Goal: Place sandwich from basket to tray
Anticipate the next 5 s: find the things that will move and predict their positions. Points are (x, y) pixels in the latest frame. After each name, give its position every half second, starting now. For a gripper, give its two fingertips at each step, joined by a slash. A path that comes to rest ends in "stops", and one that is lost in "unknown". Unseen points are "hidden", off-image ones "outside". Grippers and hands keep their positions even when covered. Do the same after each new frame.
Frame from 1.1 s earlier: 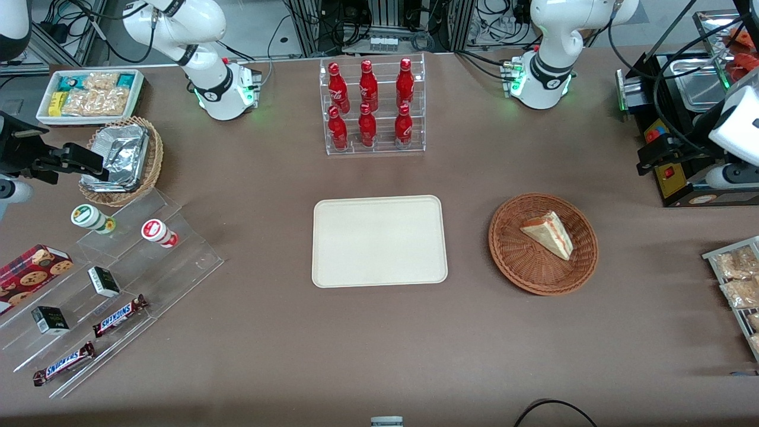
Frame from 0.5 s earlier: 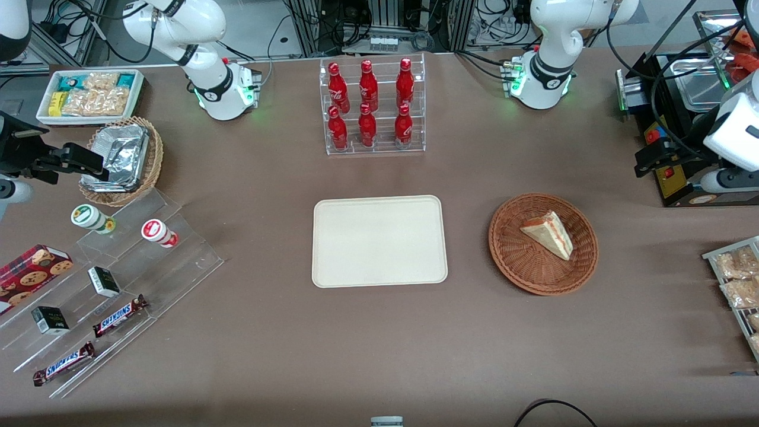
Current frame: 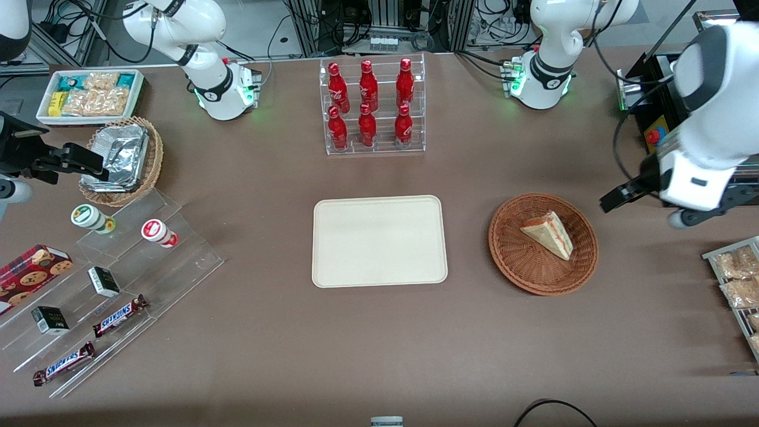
triangular sandwich: (548, 234) (548, 234) (548, 234) (548, 234) (536, 237) (504, 245) (473, 253) (429, 246) (389, 236) (385, 235) (383, 235)
gripper: (604, 209)/(641, 191) (574, 224)/(596, 198) (551, 232)/(569, 207) (542, 234)/(560, 211) (543, 230)/(552, 219) (553, 235)/(558, 229) (477, 236)/(482, 233) (411, 230)/(416, 228) (384, 219)/(389, 218) (381, 221)/(386, 220) (375, 221)/(388, 220)

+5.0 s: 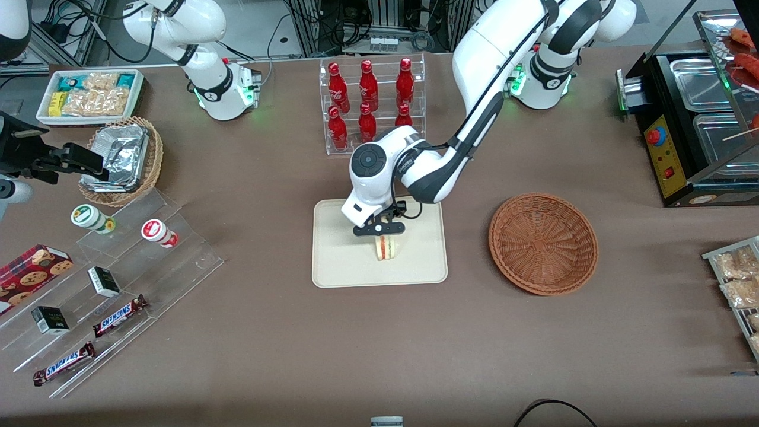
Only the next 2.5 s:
gripper: (374, 221)/(389, 219) (362, 223)/(395, 220) (418, 226)/(456, 213) (519, 211)/(561, 194) (613, 177)/(663, 172) (638, 158)/(690, 157)

